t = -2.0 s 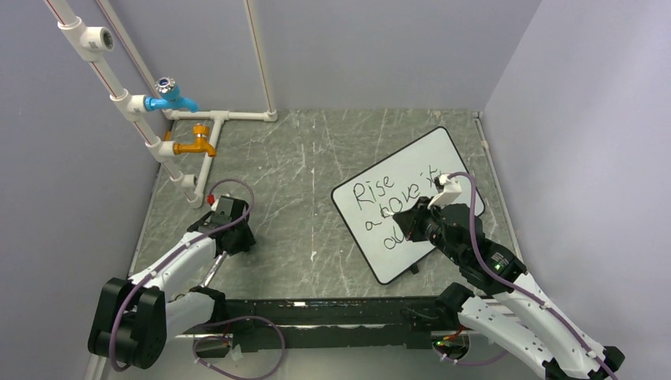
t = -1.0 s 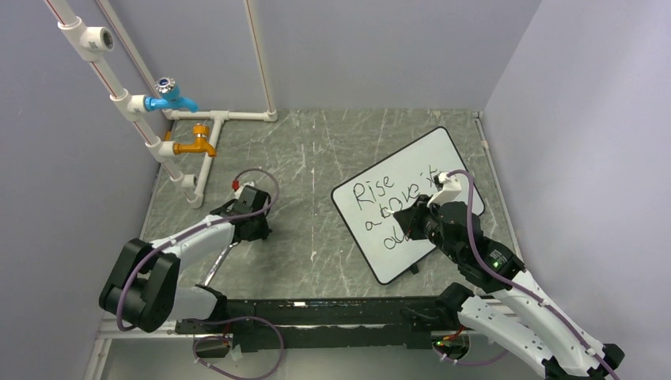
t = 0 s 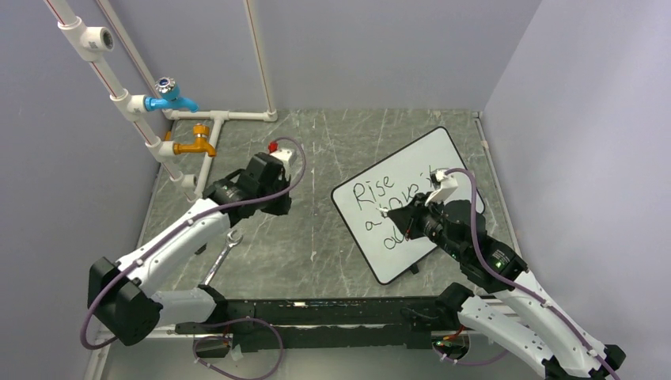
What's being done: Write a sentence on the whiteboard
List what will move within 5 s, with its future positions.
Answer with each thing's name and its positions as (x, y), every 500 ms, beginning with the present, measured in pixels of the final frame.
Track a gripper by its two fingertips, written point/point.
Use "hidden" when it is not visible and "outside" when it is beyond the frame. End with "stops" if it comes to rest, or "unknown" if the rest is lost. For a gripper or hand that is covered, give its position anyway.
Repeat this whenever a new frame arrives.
white marker pen: (396, 216) (386, 211) (366, 207) (353, 201) (345, 193) (341, 187) stops
black marker cap: hidden hidden (307, 182) (310, 184) (312, 188) (313, 191) stops
robot's left gripper: (287, 205)/(288, 206) (278, 176)/(279, 176) (297, 179)/(298, 180) (310, 190)/(310, 191) (312, 193)/(312, 194) stops
robot's right gripper: (390, 211)/(392, 211) (384, 202)/(387, 202) (368, 202)/(370, 200) (343, 196)/(345, 195) (337, 191)/(339, 189) (336, 186)/(338, 184) (335, 183)/(337, 182) (335, 184)/(337, 182) (334, 186)/(336, 184) stops

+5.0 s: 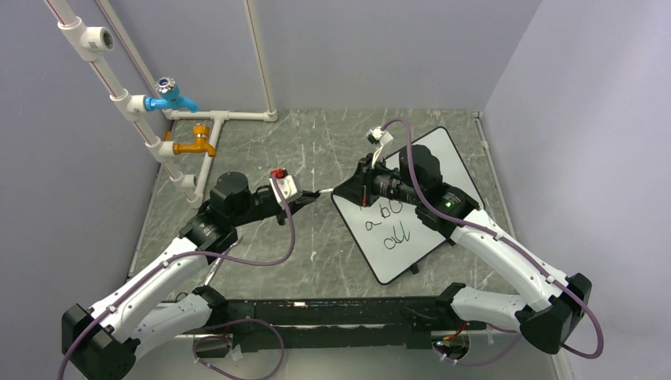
white marker pen: (340, 189) (339, 192) (337, 196) (331, 208) (321, 222) (320, 227) (323, 222) (324, 215) (322, 208) (321, 192) (303, 184)
black marker cap: (315, 194) (316, 200) (317, 208) (313, 220) (312, 240) (311, 245) (313, 239) (313, 231) (312, 223) (309, 208) (297, 208)
robot's left gripper: (314, 197)/(314, 198) (315, 201)/(315, 202) (317, 210)/(317, 211) (314, 219)/(314, 220) (314, 242)/(314, 243) (319, 226)/(319, 238) (321, 219)/(321, 233) (322, 223)/(322, 227) (321, 222)/(321, 222) (316, 203)/(316, 203) (302, 195)/(302, 195)
robot's right gripper: (334, 190)/(336, 189) (331, 193)/(333, 191) (327, 203)/(328, 201) (320, 214)/(321, 211) (310, 234)/(311, 231) (311, 236)/(312, 233) (316, 228)/(317, 225) (317, 222)/(318, 219) (314, 218)/(321, 205) (329, 201)/(355, 178) (354, 196)/(385, 179)

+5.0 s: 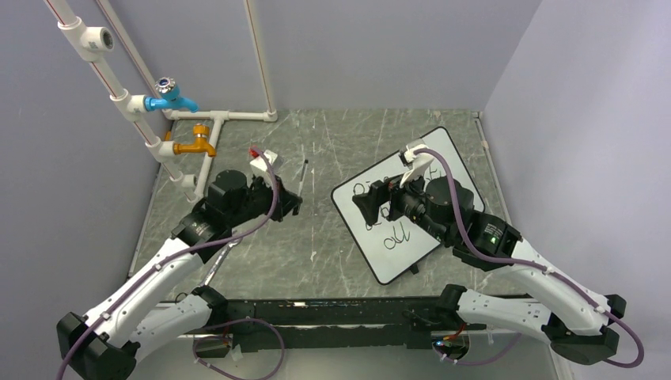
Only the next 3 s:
white marker pen: (302, 184) (281, 228) (279, 244) (275, 249) stops
black marker cap: (296, 208) (280, 251) (279, 264) (276, 268) stops
robot's left gripper: (301, 198)/(301, 198) (282, 241)/(282, 241) (279, 256)/(282, 256) (272, 248)/(289, 248) (265, 220)/(286, 224) (246, 189)/(278, 199) (239, 190)/(271, 200)
robot's right gripper: (355, 196)/(385, 180) (355, 201)/(386, 187) (359, 205)/(390, 192) (364, 209)/(396, 196) (371, 212)/(402, 201) (380, 215)/(410, 207) (399, 228)/(427, 225)

